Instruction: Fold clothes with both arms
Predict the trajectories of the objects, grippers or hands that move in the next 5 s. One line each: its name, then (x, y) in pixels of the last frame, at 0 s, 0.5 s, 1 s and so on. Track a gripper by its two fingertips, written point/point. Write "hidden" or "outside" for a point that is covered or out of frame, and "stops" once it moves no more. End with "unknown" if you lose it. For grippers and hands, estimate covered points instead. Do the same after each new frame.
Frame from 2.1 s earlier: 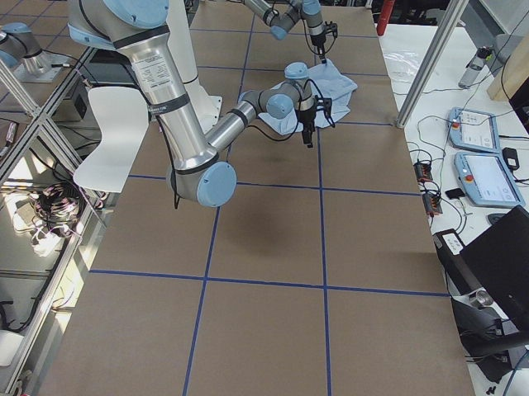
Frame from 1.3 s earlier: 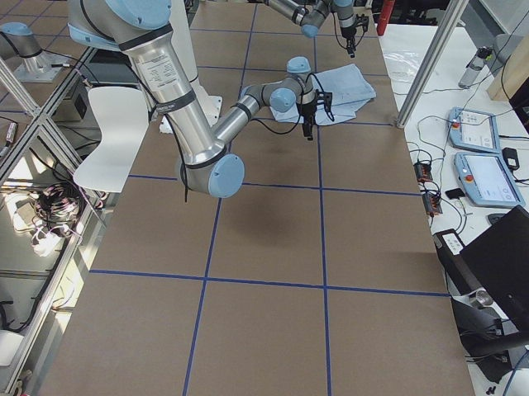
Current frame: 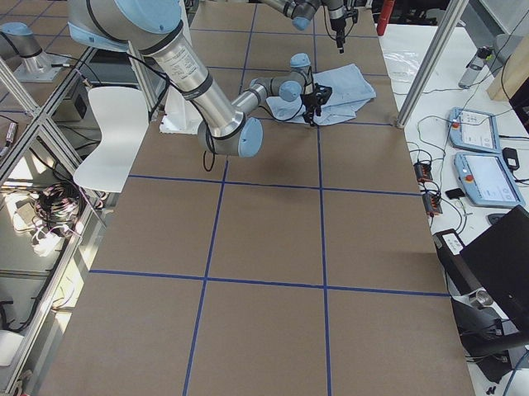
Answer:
light blue shirt: (327, 97) (327, 97) (327, 97) (322, 103) (315, 110) (308, 116) stops
robot's right gripper: (319, 116)/(313, 126) (321, 116)/(316, 125) (319, 119)/(317, 121) (312, 121)/(311, 122) (291, 135)/(291, 135) (286, 137)/(284, 141) (290, 121)/(287, 133) (288, 115)/(289, 124) (276, 114)/(280, 123) (271, 118)/(276, 125) (268, 121)/(274, 128)

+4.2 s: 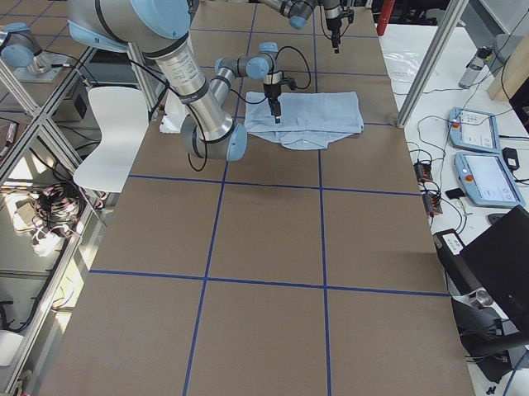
robot's left gripper: (338, 46)/(336, 55) (338, 46)/(336, 55) (338, 46)/(336, 55) (337, 47)/(335, 55) (337, 48)/(335, 56) (336, 48)/(335, 57) (331, 49)/(328, 57) (302, 60)/(300, 65) (273, 79)/(273, 84) (257, 88)/(257, 95) (250, 93)/(249, 100)
robot's right gripper: (274, 116)/(278, 123) (269, 119)/(274, 126) (268, 123)/(274, 129) (270, 126)/(276, 131) (271, 136)/(279, 140) (270, 147)/(279, 152) (277, 132)/(283, 142) (276, 124)/(276, 138) (273, 123)/(270, 138) stops

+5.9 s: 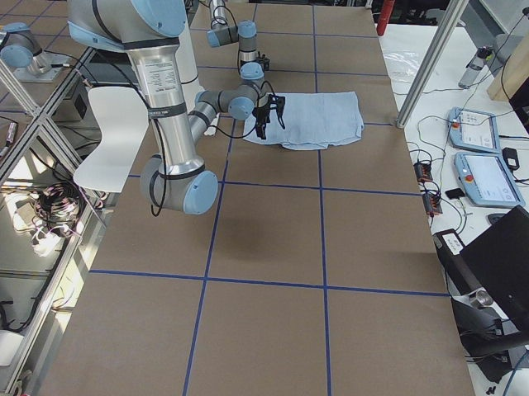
robot's left gripper: (249, 99)/(249, 99) (249, 98)/(249, 99) (249, 98)/(249, 98) (249, 98)/(249, 98) (249, 98)/(249, 98) (249, 98)/(249, 98) (249, 97)/(249, 97) (248, 96)/(248, 97) (248, 96)/(248, 96) (243, 85)/(243, 85) (243, 71)/(243, 71)
robot's right gripper: (268, 124)/(264, 139) (255, 123)/(246, 136) (248, 125)/(235, 135) (251, 123)/(238, 131) (254, 124)/(241, 132) (253, 126)/(244, 132) (252, 128)/(245, 132) (252, 125)/(249, 127) (251, 123)/(251, 123) (247, 110)/(246, 111) (246, 98)/(245, 99)

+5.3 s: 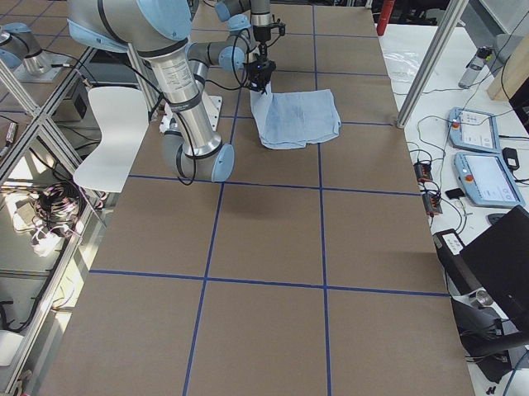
light blue shirt: (293, 116) (299, 116) (305, 117) (308, 117) stops
robot's left gripper: (264, 72)/(264, 72) (302, 73)/(302, 73) (322, 85)/(322, 85) (331, 90)/(331, 90) (335, 72)/(333, 80) (331, 64)/(328, 72) stops
robot's right gripper: (265, 95)/(265, 96) (301, 98)/(300, 98) (324, 108)/(324, 109) (328, 113)/(327, 114) (335, 100)/(329, 111) (324, 103)/(320, 116) (321, 113)/(320, 125) (318, 112)/(319, 124) (312, 104)/(313, 115) (324, 112)/(326, 122) (346, 112)/(348, 122)

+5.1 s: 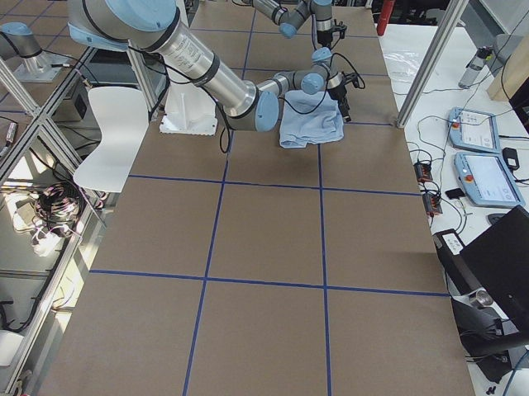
robot's left gripper: (328, 63)/(324, 71) (326, 61)/(322, 69) (325, 61)/(321, 68) (324, 61)/(321, 69) (324, 61)/(321, 69) (324, 61)/(321, 69) (324, 61)/(321, 69) (324, 62)/(321, 69) (324, 61)/(321, 69) (323, 54)/(319, 62) (324, 29)/(317, 38)
robot's right gripper: (347, 111)/(349, 121) (345, 111)/(347, 121) (342, 112)/(343, 123) (338, 120)/(337, 126) (335, 125)/(334, 130) (334, 129)/(334, 129) (337, 128)/(337, 128) (339, 132)/(339, 133) (342, 126)/(341, 133) (344, 121)/(345, 134) (347, 144)/(352, 160)

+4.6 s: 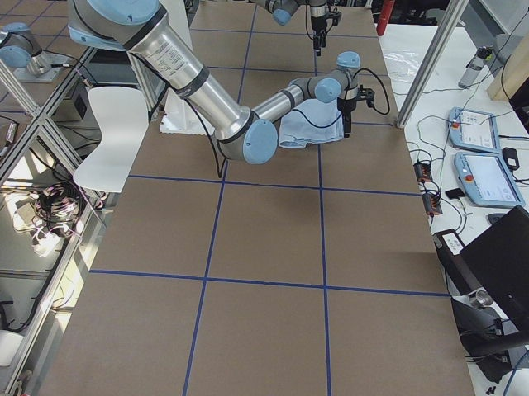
robot's left gripper: (323, 49)/(318, 57) (324, 22)/(317, 31) (317, 1)/(310, 9) outside outside outside stops
robot's right gripper: (344, 124)/(346, 138) (347, 156)/(353, 172) (324, 206)/(335, 227) (289, 235)/(295, 261) (276, 235)/(279, 262) (274, 237)/(276, 264) stops

